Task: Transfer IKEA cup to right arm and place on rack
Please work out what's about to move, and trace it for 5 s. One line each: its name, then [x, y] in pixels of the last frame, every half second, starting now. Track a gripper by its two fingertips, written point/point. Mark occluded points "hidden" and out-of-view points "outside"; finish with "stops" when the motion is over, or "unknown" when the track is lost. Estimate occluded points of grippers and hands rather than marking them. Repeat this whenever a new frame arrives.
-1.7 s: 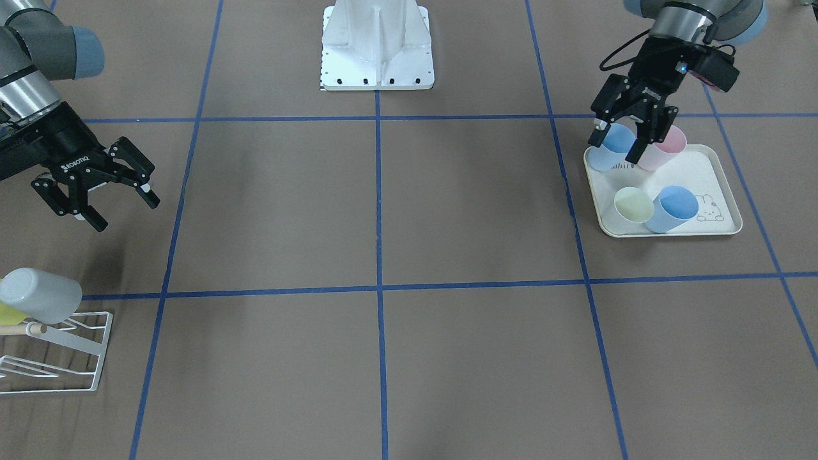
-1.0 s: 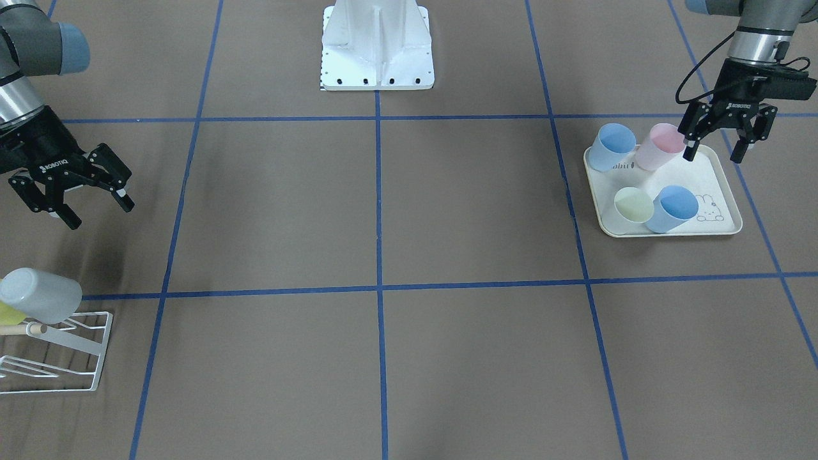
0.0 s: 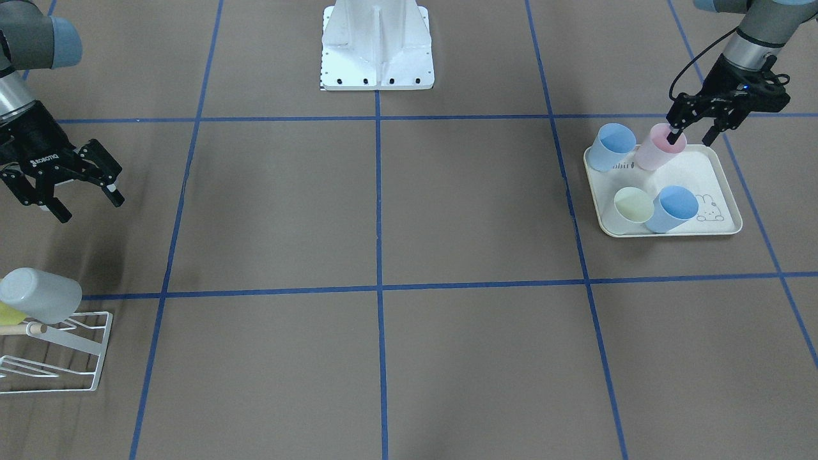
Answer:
pink cup: [660, 147] [660, 143] [661, 139] [698, 128] [670, 132] [621, 133] [511, 110] [401, 87] [339, 80] [316, 81] [302, 78]
robot's left gripper: [705, 145]/[672, 144] [690, 144]/[669, 142] [682, 139]/[682, 139] [723, 125]/[722, 125] [699, 126]/[698, 126] [640, 139]/[639, 138] [486, 129]/[485, 129] [395, 91]/[394, 91] [361, 85]/[360, 84] [330, 91]/[330, 90] [318, 89]/[318, 89]
robot's right gripper: [119, 205]/[69, 220] [119, 206]/[70, 221] [121, 207]/[72, 222] [124, 207]/[75, 223] [131, 205]/[84, 222] [152, 193]/[118, 208] [204, 153]/[191, 172] [232, 103]/[235, 125] [259, 81]/[266, 101] [270, 80]/[276, 99] [271, 81]/[280, 97]

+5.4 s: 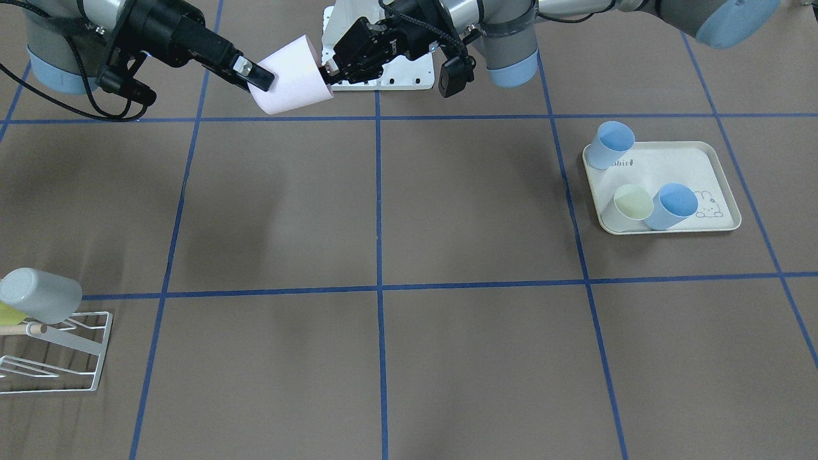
pink cup: [290, 77] [290, 74] [267, 87] [188, 137] [108, 187] [42, 229] hidden hidden hidden hidden hidden
robot's left gripper: [314, 84]/[313, 84] [312, 82]/[312, 82] [312, 78]/[309, 73] [338, 92]/[326, 63] [371, 121]/[357, 95] [385, 142]/[369, 122] [389, 153]/[373, 136] [394, 156]/[378, 140] stops
robot's right gripper: [273, 84]/[283, 99] [276, 87]/[286, 99] [278, 90]/[287, 100] [267, 108]/[273, 120] [161, 189]/[152, 202] [3, 234]/outside outside outside outside outside outside

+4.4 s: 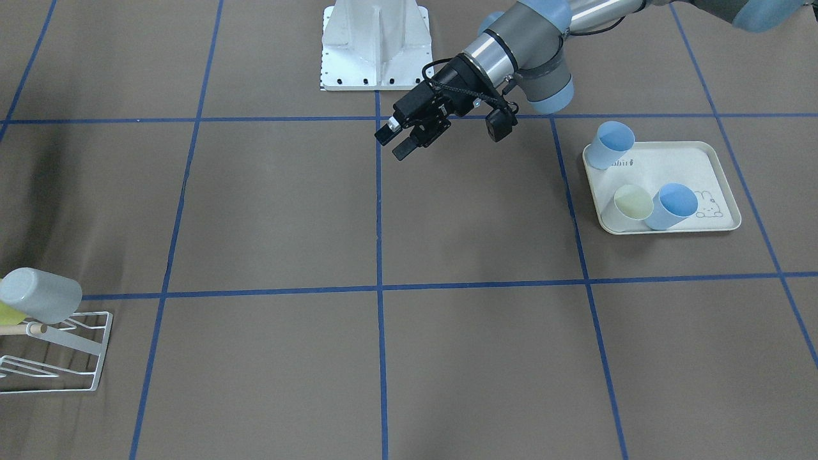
robot's left gripper: [395, 157]/[379, 141] [395, 157]/[379, 141] [395, 157]/[379, 141] [395, 157]/[379, 142] [396, 159]/[380, 145] [396, 160]/[380, 145] [398, 160]/[382, 143] [477, 197]/[457, 175] [596, 243]/[561, 225] [729, 263]/[678, 255] [766, 236]/[717, 229]
robot's right gripper: outside outside outside outside outside outside outside outside outside [47, 274]/outside [78, 267]/[23, 275]

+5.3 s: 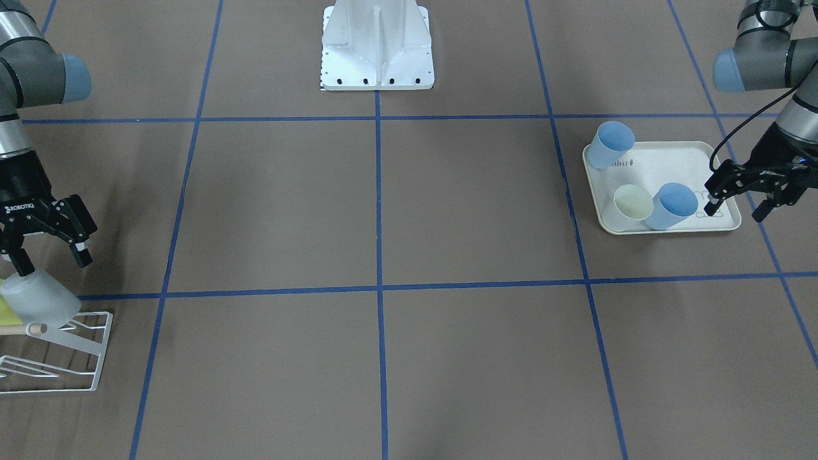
light blue cup: [671, 206] [669, 200] [667, 195] [667, 189] [671, 182] [651, 173] [515, 156] [436, 133] [422, 104] [404, 92] [396, 77]
robot's left gripper: [756, 221]/[710, 215] [732, 213]/[691, 208] [701, 208]/[678, 205] [703, 191]/[702, 190] [729, 185]/[729, 185] [661, 171]/[660, 171] [491, 158]/[490, 157] [443, 139]/[443, 138] [425, 111]/[425, 111] [408, 99]/[408, 99] [396, 80]/[396, 79]
robot's right gripper: [84, 265]/[29, 274] [88, 264]/[34, 273] [93, 264]/[39, 272] [102, 263]/[49, 271] [113, 256]/[62, 265] [197, 217]/[160, 230] [303, 145]/[283, 164] [342, 66]/[333, 96] [361, 61]/[354, 91] [370, 63]/[361, 92] [370, 61]/[361, 89]

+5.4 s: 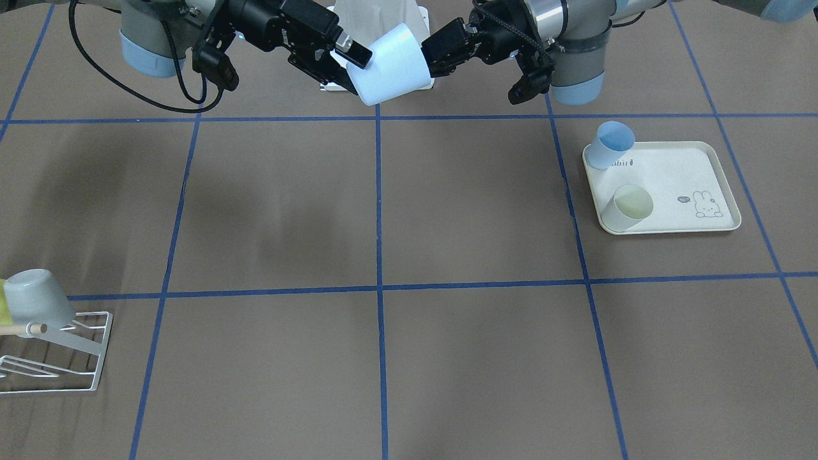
light blue cup: [390, 65] [387, 61] [385, 56] [386, 54] [365, 84] [292, 166] [145, 296] [0, 388] [0, 381] [0, 373] [6, 371]
robot's left gripper: [392, 74]/[392, 74] [389, 70]/[389, 70] [387, 66]/[387, 66] [385, 67]/[386, 59] [405, 78]/[409, 48] [437, 116]/[436, 84] [465, 158]/[459, 129] [480, 185]/[468, 158] stops
robot's right gripper: [368, 62]/[361, 88] [368, 64]/[362, 88] [370, 67]/[364, 88] [371, 69]/[368, 84] [363, 74]/[361, 91] [289, 175]/[278, 187] [140, 303]/[107, 301] outside outside outside outside

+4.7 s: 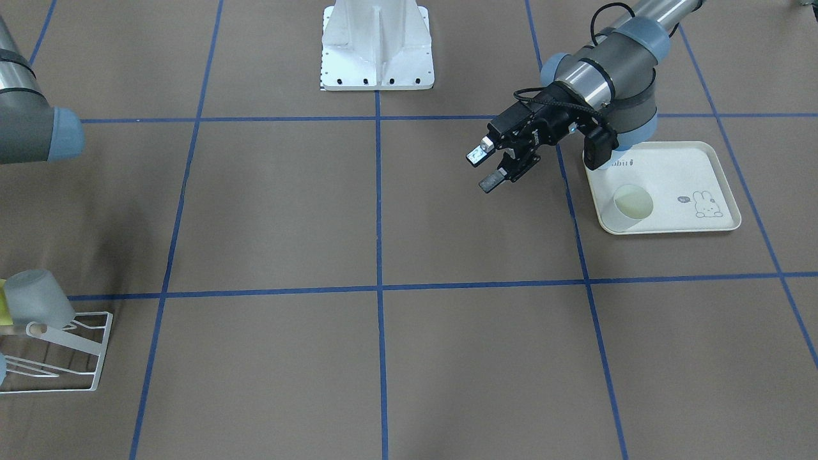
light blue cup: [0, 371] [9, 371] [18, 371] [17, 371] [16, 372] [110, 344] [320, 283] [530, 222] [496, 232] [305, 287] [115, 343]
cream cup: [628, 207] [628, 207] [628, 207] [628, 207] [628, 207] [625, 206] [620, 202] [614, 199] [564, 187] [485, 169] [407, 151]
robot's left gripper: [482, 188]/[470, 162] [482, 188]/[470, 163] [502, 195]/[490, 172] [605, 221]/[582, 200] [719, 232]/[680, 216] [687, 220]/[647, 209] [660, 211]/[633, 204] [641, 206]/[640, 206] [605, 202]/[604, 202] [508, 194]/[507, 194] [417, 164]/[416, 164]
robot's right gripper: outside outside outside [16, 333]/outside [59, 314]/[1, 308] [91, 291]/[33, 290] [97, 280]/[40, 280] [95, 274]/[38, 274] [130, 257]/[77, 261] [215, 207]/[175, 219] [263, 146]/[245, 169]

